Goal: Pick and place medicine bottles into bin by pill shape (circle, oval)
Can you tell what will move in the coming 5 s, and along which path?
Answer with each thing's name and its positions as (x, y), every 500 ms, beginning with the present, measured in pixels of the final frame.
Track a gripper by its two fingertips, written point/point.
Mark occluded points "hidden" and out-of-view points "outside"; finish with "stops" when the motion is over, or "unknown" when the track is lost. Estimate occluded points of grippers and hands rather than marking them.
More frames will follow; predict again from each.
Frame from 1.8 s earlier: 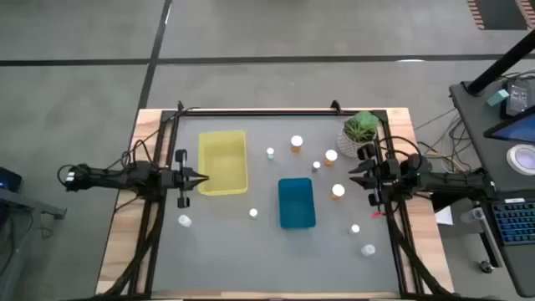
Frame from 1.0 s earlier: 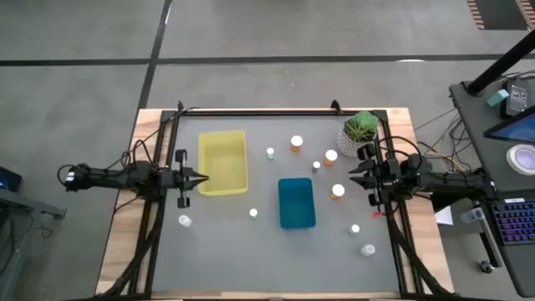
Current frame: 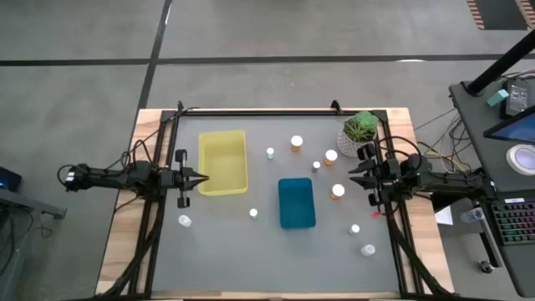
robot's left gripper: (211, 181)/(211, 181) (211, 181)/(211, 181) (211, 181)/(211, 181) (203, 173)/(203, 173) (198, 162)/(198, 162) (203, 152)/(203, 152) (230, 151)/(230, 151) (263, 155)/(263, 155) (270, 151)/(270, 151) stops
robot's right gripper: (343, 179)/(342, 175) (343, 179)/(342, 175) (344, 179)/(342, 175) (344, 179)/(342, 175) (340, 161)/(340, 158) (341, 152)/(342, 148) stops

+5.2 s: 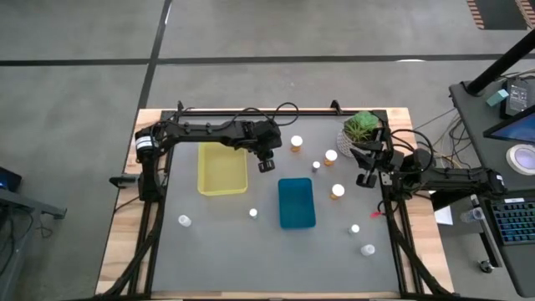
small white bottle with teal label: hidden (270, 154) (270, 154) (270, 154) (270, 154) (270, 154) (270, 154) (271, 154) (271, 154) (272, 151) (260, 143)
robot's left gripper: (271, 149)/(272, 153) (273, 142)/(274, 154) (271, 144)/(272, 156) (269, 144)/(271, 156) (268, 147)/(269, 156) (269, 148)/(270, 154) (271, 149)/(272, 156) (272, 149)/(274, 155) (272, 149)/(274, 154) (275, 149)/(276, 153) (264, 139)/(265, 144)

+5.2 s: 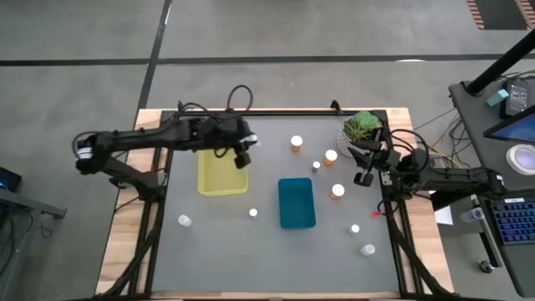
small white bottle with teal label: (252, 139) (241, 140) (230, 140) hidden hidden hidden hidden hidden hidden hidden hidden
robot's left gripper: (253, 136)/(255, 141) (233, 133)/(235, 138) (228, 136)/(231, 141) (227, 138)/(230, 143) (213, 141)/(217, 144) (207, 140)/(212, 143) (210, 142)/(214, 144) (209, 142)/(214, 145) (208, 141)/(214, 145) (205, 136)/(213, 142) (217, 130)/(223, 139)

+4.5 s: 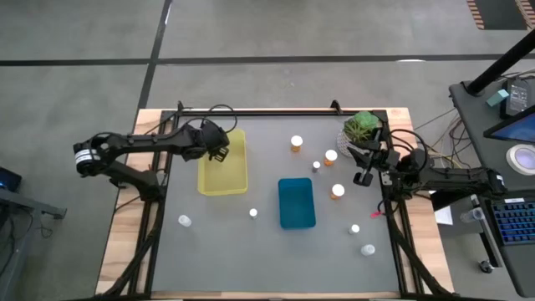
robot's left gripper: (205, 136)/(213, 142) (217, 130)/(223, 139) (240, 151)/(241, 164) (234, 144)/(236, 156) (229, 141)/(233, 153) (231, 142)/(234, 153) (230, 140)/(234, 152) stops
robot's right gripper: (339, 150)/(340, 145) (338, 149)/(339, 145) (333, 151)/(334, 148) (325, 145)/(325, 141) (305, 142)/(307, 140) (300, 147)/(302, 145) (309, 158)/(311, 157) (312, 160)/(316, 158) (312, 162)/(321, 159) (310, 164)/(320, 160) (309, 166)/(319, 162)

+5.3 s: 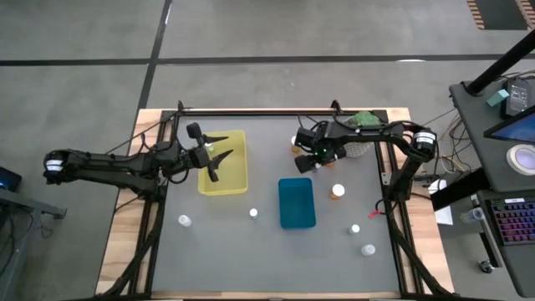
robot's right gripper: (311, 167)/(320, 164) (313, 167)/(318, 165) (311, 161)/(316, 158) (305, 167)/(311, 164) (302, 185)/(308, 182) (292, 195)/(297, 192) (295, 195)/(300, 192) (298, 194)/(302, 190) (300, 193)/(304, 189) (299, 191)/(304, 185) (299, 191)/(305, 183)

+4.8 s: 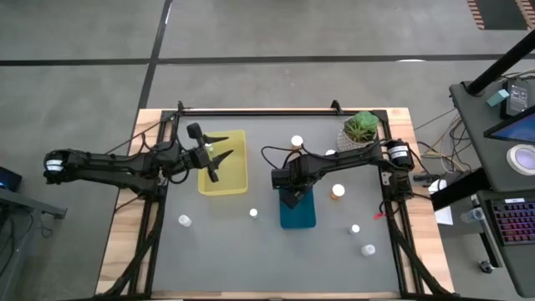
robot's left gripper: (229, 138)/(232, 149) (229, 138)/(232, 149) (229, 138)/(232, 149) (231, 140)/(235, 151) (237, 146)/(241, 157) (252, 154)/(255, 166) (246, 184)/(249, 193) (203, 250)/(207, 258) (183, 226)/(190, 233) (178, 217)/(188, 228) (176, 213)/(187, 225)
robot's right gripper: (298, 191)/(305, 185) (301, 184)/(307, 177) (299, 181)/(303, 173) (287, 188)/(288, 179) (292, 183)/(292, 173) (307, 177)/(307, 167) (316, 175)/(316, 166) stops

